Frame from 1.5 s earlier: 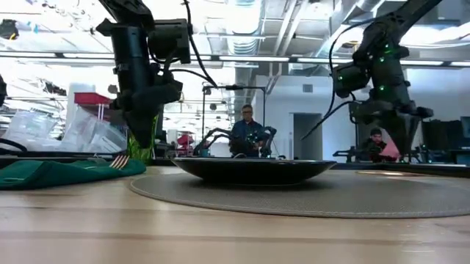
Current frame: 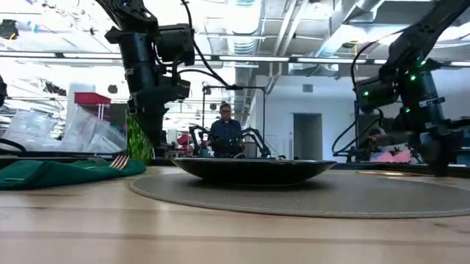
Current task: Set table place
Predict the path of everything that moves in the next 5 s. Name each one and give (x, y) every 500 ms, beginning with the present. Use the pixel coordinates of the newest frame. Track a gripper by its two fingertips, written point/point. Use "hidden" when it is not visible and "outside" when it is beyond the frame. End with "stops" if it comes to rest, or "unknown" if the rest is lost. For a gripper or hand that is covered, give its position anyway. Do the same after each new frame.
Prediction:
gold table knife: (394, 173) (391, 173) (389, 173) (381, 172) (364, 172) (349, 171) (335, 170) (323, 169) (318, 170) (321, 171) (330, 172)
left gripper: (156, 148)/(152, 145) (158, 149)/(153, 146) (159, 150)/(154, 147) (160, 151)/(155, 148) (161, 151)/(155, 148) (164, 149)/(158, 147) (170, 147)/(162, 144) (175, 144)/(164, 142) stops
right gripper: (439, 177)/(433, 172) (437, 174)/(431, 170) (434, 172)/(429, 169) (422, 172)/(418, 169) (394, 173)/(392, 170) (370, 170)/(367, 167) (348, 164)/(343, 161) (331, 161)/(323, 158) (333, 169)/(326, 166) (338, 171)/(333, 169) (350, 171)/(347, 168)

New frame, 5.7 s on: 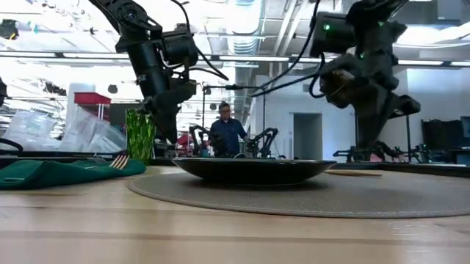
gold table knife: (345, 173) (345, 173) (345, 173) (345, 173) (346, 173) (349, 173) (351, 173) (353, 174) (364, 163) (378, 164) (388, 179)
round grey placemat: (305, 193) (305, 193) (305, 193) (305, 193) (306, 193) (308, 193) (308, 194) (299, 197) (297, 198) (301, 200) (303, 201)
left gripper: (175, 144)/(164, 142) (175, 144)/(165, 142) (177, 150)/(168, 148) (178, 157)/(171, 155) (180, 163)/(176, 160) (184, 167)/(184, 165) (186, 170)/(189, 167) (182, 171)/(185, 168) (183, 171)/(186, 168) (191, 171)/(194, 168) (202, 172)/(204, 169)
right gripper: (366, 155)/(362, 152) (361, 164)/(358, 161) (364, 167)/(358, 164) (368, 169)/(359, 167) (370, 171)/(360, 169) (370, 171)/(360, 169) (372, 174)/(363, 172) (376, 179)/(372, 176) (386, 164)/(383, 161) (407, 156)/(403, 152) (433, 167)/(428, 163)

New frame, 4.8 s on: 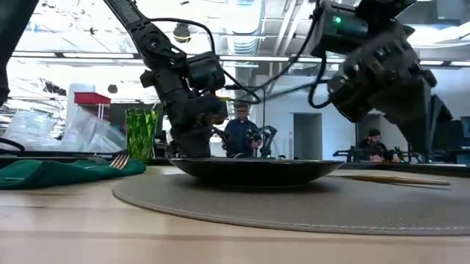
gold table knife: (389, 179) (386, 179) (382, 180) (373, 179) (365, 178) (359, 178) stops
black plate: (256, 171) (252, 171) (247, 171) (242, 171) (236, 170) (234, 170) stops
round grey placemat: (305, 201) (301, 201) (297, 200) (292, 199) (286, 198) (283, 198) stops
left gripper: (201, 172)/(203, 169) (203, 172)/(205, 169) (206, 172)/(207, 169) (210, 171)/(210, 168) (214, 171)/(213, 168) (218, 170)/(216, 167) (222, 168)/(219, 166) (222, 168)/(219, 166) (222, 168)/(219, 166) (222, 168)/(219, 166) (226, 165)/(219, 163)
right gripper: (429, 162)/(424, 158) (438, 176)/(434, 171) (448, 189)/(443, 184) (431, 187)/(427, 183) (414, 186)/(412, 181) (399, 183)/(397, 178) (385, 179)/(383, 175) (386, 179)/(384, 176) (384, 182)/(382, 178) (380, 183)/(378, 179) (372, 176)/(370, 173)

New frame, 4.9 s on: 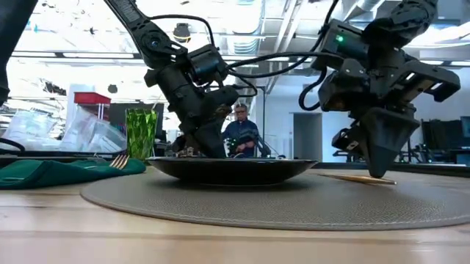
left gripper: (223, 168)/(220, 166) (238, 152)/(219, 150) (222, 111)/(216, 107) (201, 118)/(206, 116) (193, 121)/(202, 119) (189, 129)/(199, 127) (194, 138)/(206, 136) (241, 144)/(253, 139) (276, 151)/(289, 143) (270, 155)/(283, 153) (262, 143)/(272, 139)
right gripper: (377, 179)/(375, 176) (352, 166)/(350, 162) (307, 147)/(305, 143) (294, 155)/(284, 150) (285, 160)/(275, 157) (284, 160)/(274, 158) (287, 155)/(277, 153) (298, 130)/(292, 128) (311, 107)/(307, 105) (328, 92)/(325, 90) (340, 80)/(337, 78)

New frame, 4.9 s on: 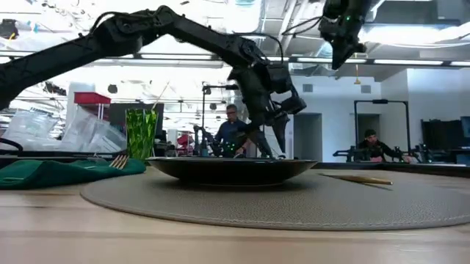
left gripper: (272, 158)/(284, 153) (219, 82)/(221, 80) (188, 47)/(190, 46) (181, 43)/(184, 41) (176, 45)/(178, 43) (169, 47)/(171, 45) (168, 47)/(171, 46) (168, 47)/(170, 47) (167, 48)/(170, 46) (165, 48)/(168, 47) (157, 75)/(159, 74)
right gripper: (336, 70)/(333, 69) (355, 119)/(352, 117) (301, 117)/(299, 115) (282, 127)/(277, 123) (281, 142)/(274, 139) (283, 158)/(273, 156) (281, 156)/(271, 153) (279, 154)/(270, 150) (274, 153)/(264, 150) (272, 159)/(264, 156) (264, 154)/(259, 151)

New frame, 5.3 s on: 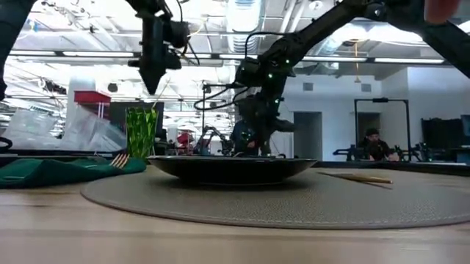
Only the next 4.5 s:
left gripper: (151, 95)/(154, 94) (169, 100)/(171, 99) (173, 101)/(175, 99) (167, 109)/(170, 108) (169, 111)/(172, 109) (169, 111)/(172, 109) (170, 111)/(173, 109) stops
right gripper: (258, 150)/(256, 147) (274, 152)/(271, 150) (278, 157)/(275, 155) (275, 146)/(273, 144) (279, 131)/(275, 130) (283, 146)/(277, 145) (285, 155)/(278, 153) (279, 162)/(274, 161) (277, 164)/(274, 163) (283, 152)/(281, 150)

